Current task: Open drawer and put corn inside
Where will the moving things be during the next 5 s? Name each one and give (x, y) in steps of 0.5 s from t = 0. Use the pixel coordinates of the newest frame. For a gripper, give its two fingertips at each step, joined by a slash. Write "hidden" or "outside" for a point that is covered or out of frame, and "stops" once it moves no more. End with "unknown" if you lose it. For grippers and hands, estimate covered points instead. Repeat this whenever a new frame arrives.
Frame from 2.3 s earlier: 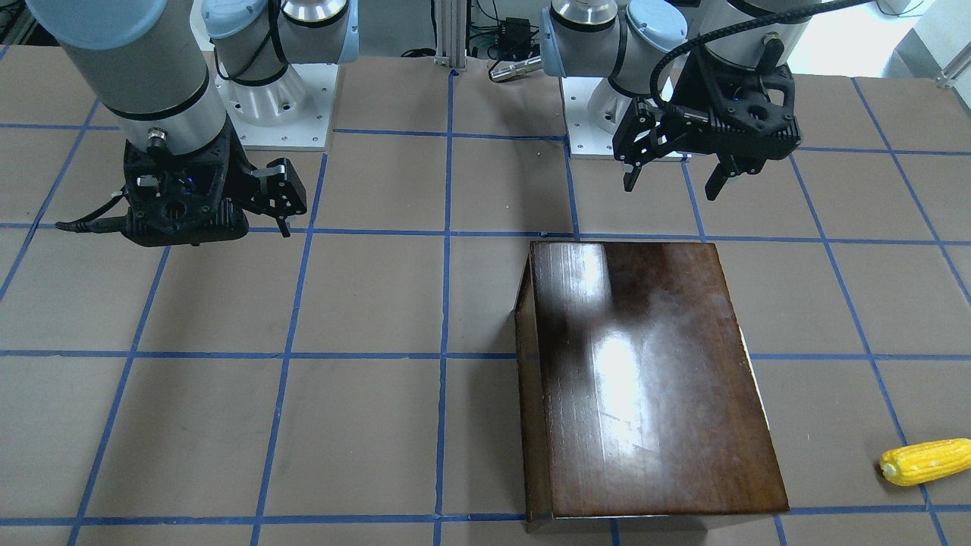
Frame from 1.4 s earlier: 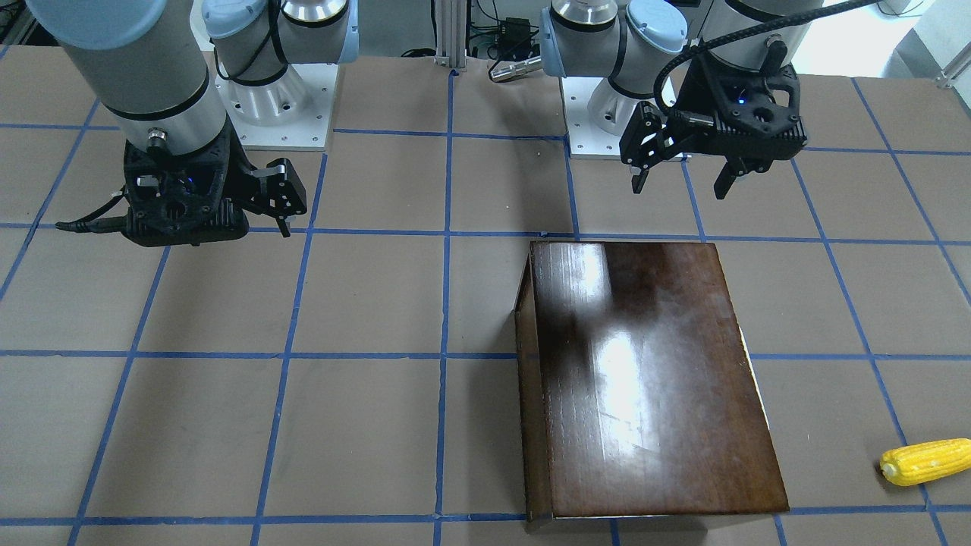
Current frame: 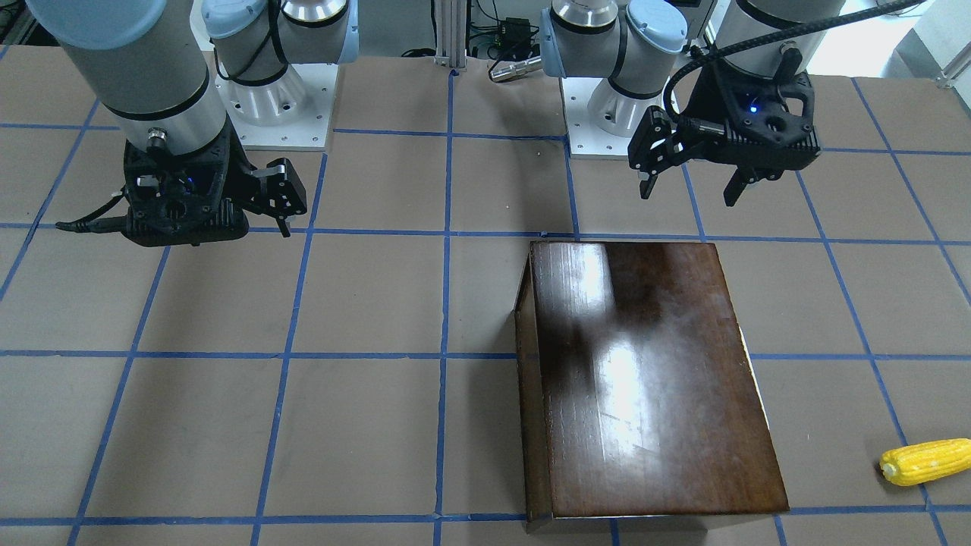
robot's left gripper: (721, 203)/(644, 196) (743, 269)/(665, 263) (811, 367)/(737, 361) (855, 394)/(788, 387) (833, 398)/(775, 388) (809, 393)/(755, 378) (805, 389)/(753, 381) (804, 387)/(753, 382) (790, 384)/(741, 380) stops

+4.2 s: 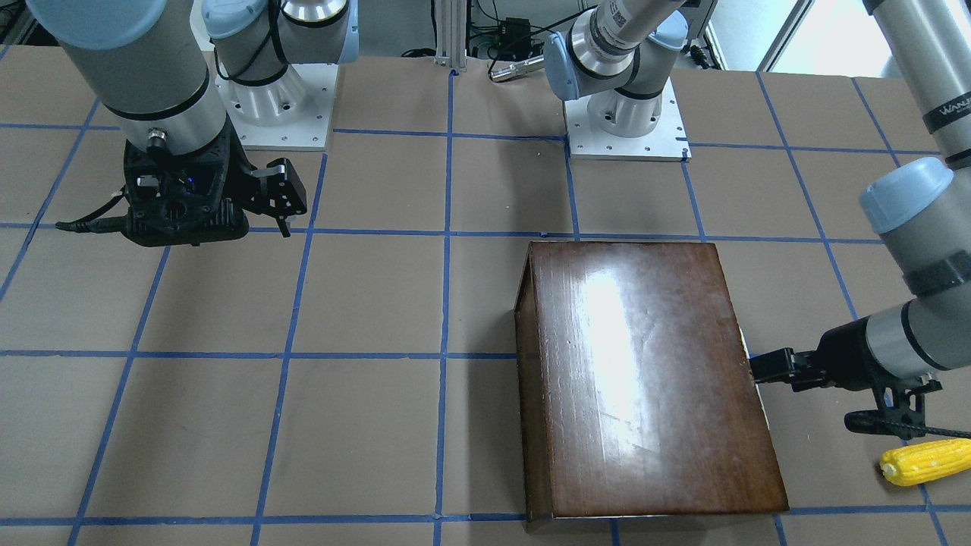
wooden drawer: hidden hidden (692, 379) (698, 379) (710, 379) (720, 379) (727, 379) (736, 379) (748, 379) (753, 379) (757, 379)
robot's left gripper: (788, 385)/(739, 380) (785, 387)/(737, 383) (783, 390)/(736, 386) (793, 398)/(745, 394) (815, 396)/(768, 394) (826, 395)/(779, 394) (832, 394)/(786, 394) (838, 393)/(792, 393) (852, 388)/(807, 390) (864, 384)/(820, 386) (866, 383)/(822, 386)

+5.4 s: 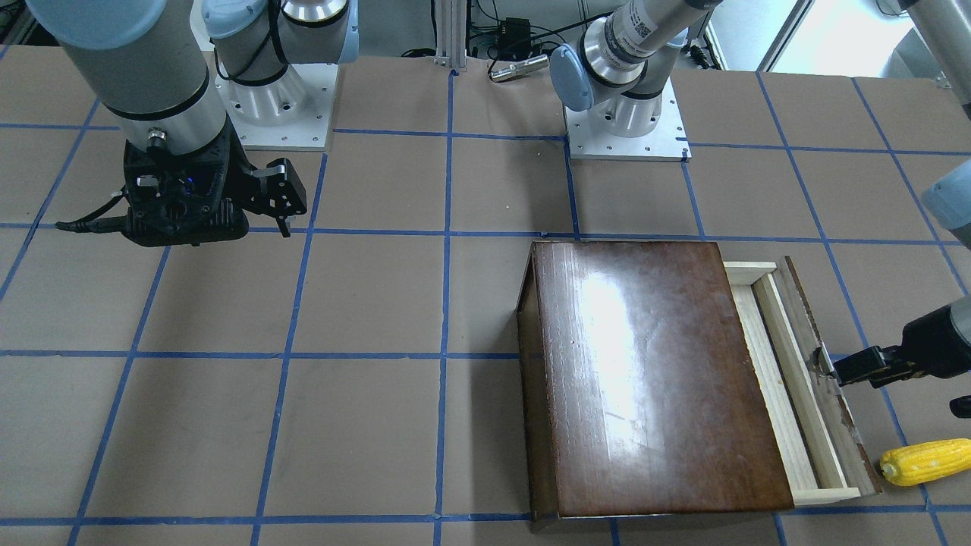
robot's left gripper: (867, 383)/(823, 385) (869, 382)/(825, 385) (888, 379)/(842, 381) (922, 363)/(871, 363) outside/(918, 363) outside/(954, 381) outside/(968, 406) outside/(939, 413) (959, 482)/(925, 424) (951, 489)/(919, 430) (943, 492)/(913, 434)

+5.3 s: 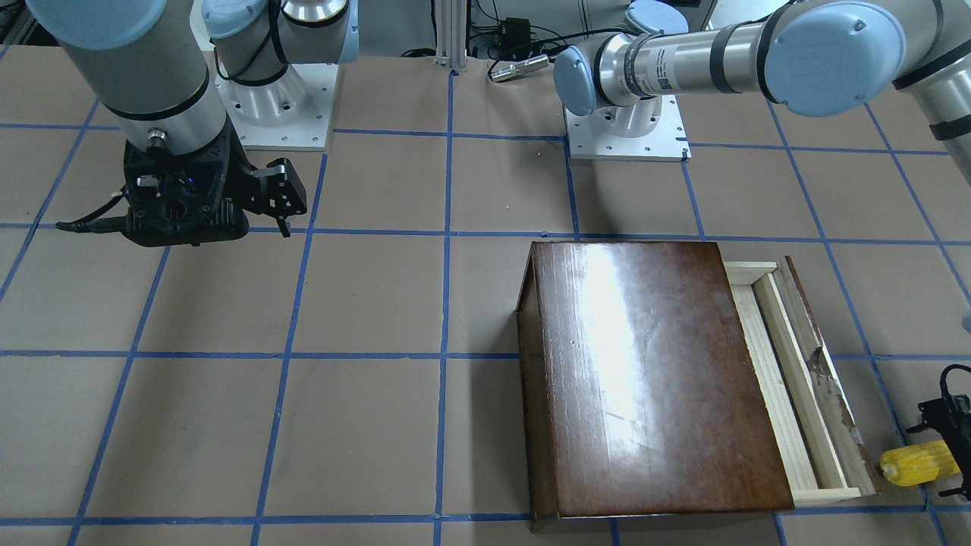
yellow corn cob: (932, 461) (944, 455) (957, 449) (969, 443) (949, 429) (928, 416) (907, 403) (869, 390) (831, 378) (795, 366) (791, 374)
robot's left gripper: (940, 491)/(910, 435) (928, 477)/(914, 450) (953, 475)/(941, 456) outside outside (965, 421)/(939, 409) (905, 417)/(882, 414) (834, 396)/(814, 397) (800, 380)/(781, 380) (793, 380)/(774, 378) (802, 379)/(777, 377)

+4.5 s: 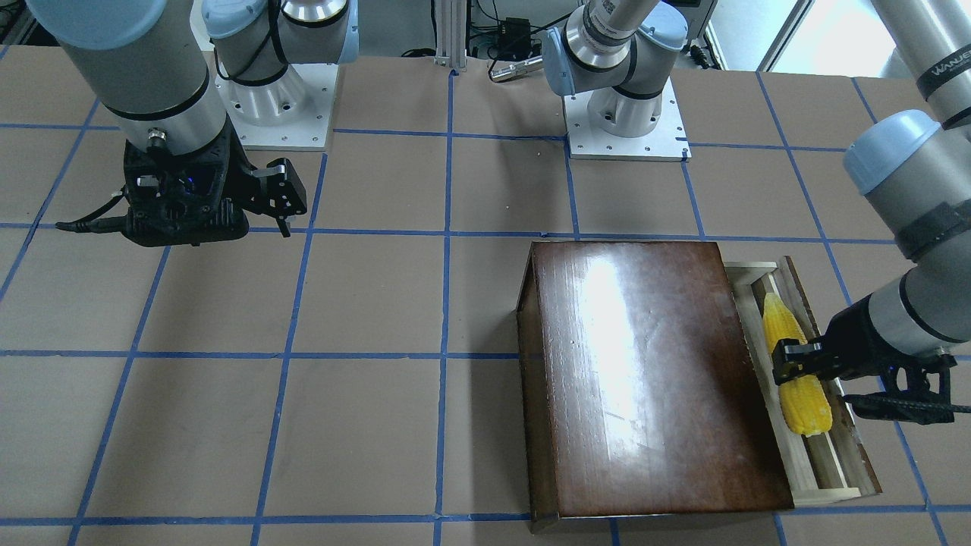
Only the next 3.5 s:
yellow corn cob: (795, 365) (791, 374) (786, 381) stops
robot's left gripper: (794, 380)/(774, 378) (800, 379)/(777, 377) (839, 368)/(776, 364) (848, 327)/(778, 325) (758, 262)/(681, 258) (725, 213)/(648, 207) (720, 199)/(645, 193) (716, 198)/(641, 192)

